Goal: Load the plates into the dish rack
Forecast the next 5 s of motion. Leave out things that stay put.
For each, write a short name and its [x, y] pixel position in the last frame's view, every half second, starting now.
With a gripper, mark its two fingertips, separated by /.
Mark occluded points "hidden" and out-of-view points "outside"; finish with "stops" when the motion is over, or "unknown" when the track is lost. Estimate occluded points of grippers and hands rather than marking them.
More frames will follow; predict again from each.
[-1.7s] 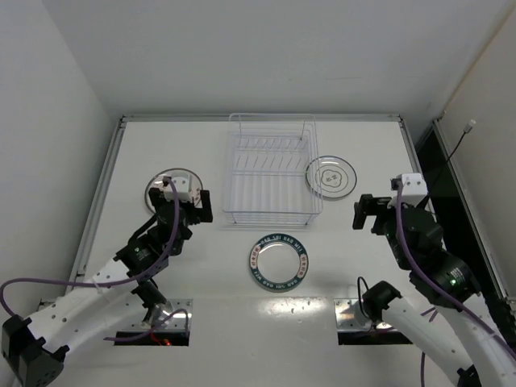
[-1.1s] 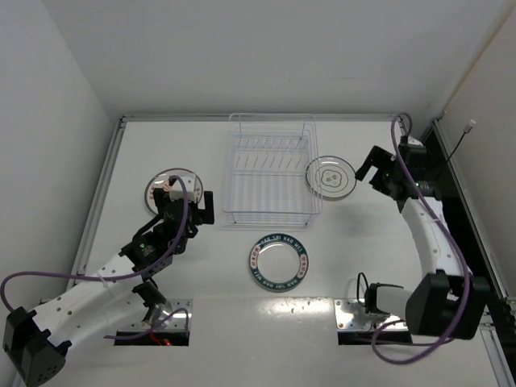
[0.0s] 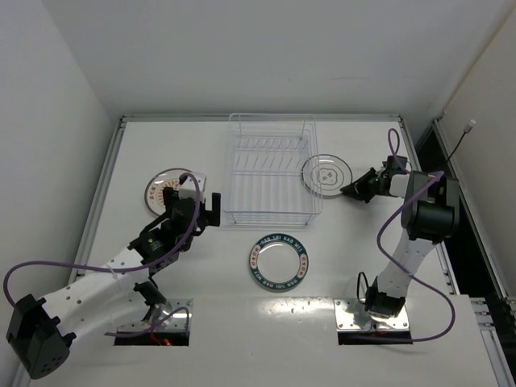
white plate with thin dark rim: [327, 176] [321, 164] [315, 153] [308, 146] [304, 146] stops
plate with green lettered rim: [278, 262] [278, 262] [278, 262] [278, 262] [278, 262] [278, 262] [278, 262] [270, 261] [262, 266] [280, 223] [293, 170]
left gripper: [168, 188]/[216, 193] [168, 187]/[216, 193] [168, 187]/[216, 192] [168, 186]/[216, 192] [167, 186]/[215, 192] [164, 187]/[213, 191] [161, 187]/[211, 190] [161, 187]/[211, 190] [158, 188]/[209, 190] [156, 188]/[207, 190] [152, 189]/[204, 189]
right gripper: [339, 189]/[342, 193] [328, 172]/[332, 174] [317, 154]/[322, 155] [306, 143]/[311, 143] [301, 159]/[308, 161] [305, 220]/[315, 226] [305, 269]/[318, 280] [287, 268]/[296, 277] [282, 278]/[284, 280] [295, 242]/[298, 244] [306, 169]/[310, 170]

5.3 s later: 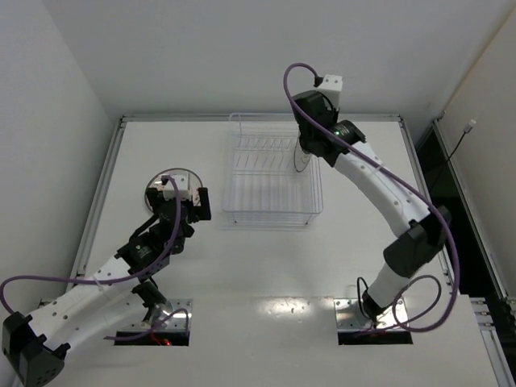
plate with orange sunburst: [173, 193] [173, 193] [173, 193] [173, 193] [173, 193] [173, 193] [173, 193] [173, 193] [174, 192] [188, 182] [211, 158]
left gripper: [151, 189]/[203, 189] [151, 189]/[202, 189] [151, 189]/[202, 188] [152, 189]/[203, 188] [152, 189]/[204, 188] [154, 189]/[206, 188] [157, 184]/[196, 193] [158, 185]/[175, 203] [165, 210]/[167, 207] [172, 204]/[175, 201] [189, 184]/[191, 180]
right gripper: [308, 131]/[313, 131] [291, 136]/[296, 136] [288, 136]/[293, 136] [297, 128]/[302, 128] [294, 139]/[300, 139] [288, 157]/[320, 140] [293, 239]/[312, 239] [297, 293]/[316, 292] [290, 297]/[309, 296] [292, 283]/[312, 290] [288, 246]/[308, 271]

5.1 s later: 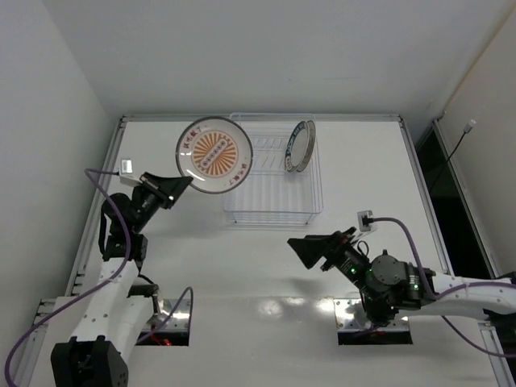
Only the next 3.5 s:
plate with orange sunburst: [214, 155] [240, 181] [248, 185] [278, 142] hidden [287, 147] stops
left gripper: [191, 181]/[193, 177] [213, 204]/[215, 200] [220, 208]/[223, 205] [164, 177]/[200, 190] [157, 184]/[179, 199] [160, 188]/[180, 202] stops
right gripper: [288, 240]/[308, 268] [277, 219]/[291, 242] [258, 199]/[263, 206] [282, 155]/[286, 159] [264, 146]/[269, 146] [280, 147]/[285, 147] [279, 147]/[313, 136] [285, 148]/[332, 131]

